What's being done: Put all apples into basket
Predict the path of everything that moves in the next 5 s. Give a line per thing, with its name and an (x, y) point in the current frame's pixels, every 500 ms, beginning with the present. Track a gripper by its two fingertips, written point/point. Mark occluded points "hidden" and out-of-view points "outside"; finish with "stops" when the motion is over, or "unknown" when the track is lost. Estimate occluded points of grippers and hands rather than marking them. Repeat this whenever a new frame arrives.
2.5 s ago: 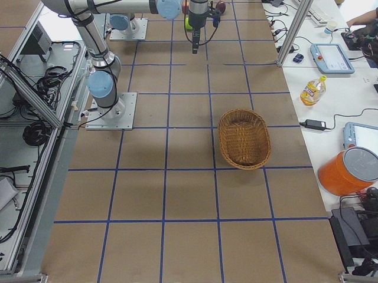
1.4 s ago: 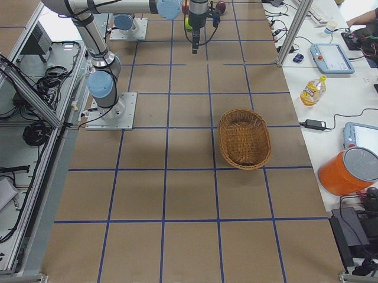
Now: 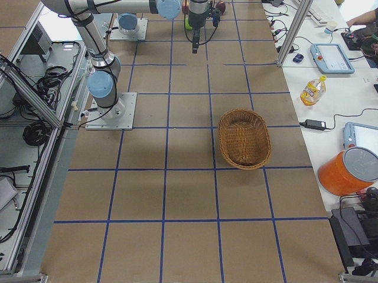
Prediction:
green apple: (190, 24) (195, 33) (201, 42) (205, 50) (205, 55) (205, 60) stops
robot's left gripper: (192, 20)/(191, 25) (196, 18)/(196, 23) (204, 22)/(206, 28) (205, 48)/(209, 54) (204, 53)/(208, 60) (208, 29)/(211, 36) outside/(205, 7) outside outside/(191, 5) (189, 3)/(186, 9) (188, 4)/(185, 10)
robot's right gripper: (195, 41)/(195, 53) (195, 41)/(194, 53) (195, 42)/(194, 53) (195, 42)/(194, 54) (194, 43)/(193, 55) (192, 45)/(192, 57) (191, 47)/(191, 59) (194, 49)/(193, 61) (199, 46)/(200, 57) (203, 48)/(204, 59) (204, 52)/(205, 62)

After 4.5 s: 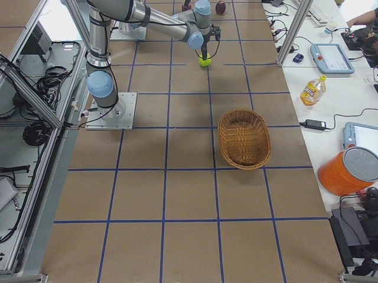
green apple: (205, 60) (205, 60) (206, 59) (208, 58) (218, 69) (233, 88) (240, 121) (242, 142) (241, 147) (239, 152) (239, 156)
red apple: (188, 8) (188, 8) (189, 9) (195, 12) hidden hidden (206, 53) (205, 60) stops
robot's left gripper: (189, 3)/(186, 9) (188, 4)/(185, 10) (191, 3)/(189, 8) (196, 7)/(195, 13) (200, 20)/(200, 26) (205, 34)/(208, 40) (204, 51)/(209, 57) (202, 51)/(208, 60) (209, 32)/(214, 39) (217, 4)/(217, 10) outside/(223, 1)
robot's right gripper: (203, 49)/(204, 59) (204, 52)/(205, 62) (204, 55)/(205, 65) (206, 55)/(207, 64) (220, 58)/(219, 69) (234, 84)/(233, 95) (240, 118)/(243, 130) (242, 139)/(246, 151) (243, 145)/(247, 157) (242, 147)/(247, 160) (240, 133)/(245, 147)

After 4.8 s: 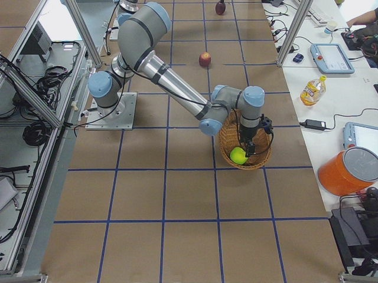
red apple: (205, 60) hidden hidden hidden (205, 60) (205, 60) (210, 63) (219, 68) (227, 74) (234, 99) (240, 129)
dark maroon apple: (220, 8) (220, 8) (220, 8) hidden hidden (220, 8) hidden hidden hidden hidden (206, 59)
robot's left gripper: outside/(222, 3) outside/(224, 0) (225, 0)/(223, 6) (222, 5)/(220, 11) (221, 5)/(220, 9) (222, 4)/(221, 9) (220, 7)/(221, 12) (217, 17)/(220, 23) (216, 37)/(221, 44) (206, 54)/(210, 61) (208, 49)/(214, 56)
robot's right gripper: (242, 142)/(247, 156) (234, 109)/(239, 124) (228, 68)/(230, 81) (221, 53)/(219, 63) (214, 51)/(211, 60) (210, 52)/(207, 61) (206, 57)/(203, 65) (211, 55)/(209, 63) (228, 66)/(225, 75) (239, 98)/(238, 109) (243, 126)/(244, 137)

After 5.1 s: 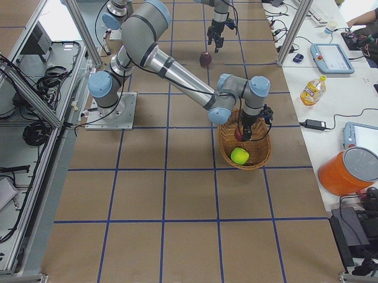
dark maroon apple: (206, 59) (206, 59) (206, 59) hidden hidden hidden (206, 59) (206, 59) (210, 59) (218, 60) (225, 68)
robot's left gripper: (209, 45)/(216, 52) (204, 12)/(207, 19) outside/(196, 3) outside/(194, 1) outside stops
robot's right gripper: (243, 128)/(244, 140) (241, 132)/(242, 143) (240, 129)/(242, 142) (237, 100)/(238, 114) (226, 58)/(226, 69) (214, 48)/(211, 58) (210, 50)/(208, 59) (208, 52)/(206, 61) (207, 54)/(205, 61) (214, 50)/(212, 57) (231, 66)/(228, 75)

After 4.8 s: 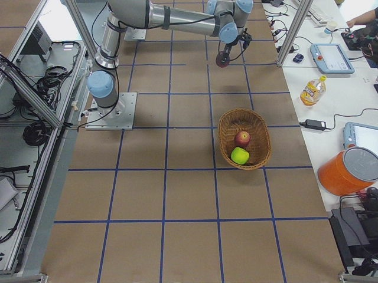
dark maroon apple: (223, 60) (228, 80) (233, 100) (237, 117) (237, 120) (237, 124) stops
robot's right gripper: (225, 56)/(222, 64) (236, 85)/(235, 95) (240, 106)/(240, 117) (238, 112)/(238, 123) (237, 117)/(237, 127) (237, 116)/(236, 129) (236, 102)/(236, 115) (228, 64)/(228, 77) (209, 43)/(208, 55) (203, 41)/(203, 52) (200, 43)/(199, 54)

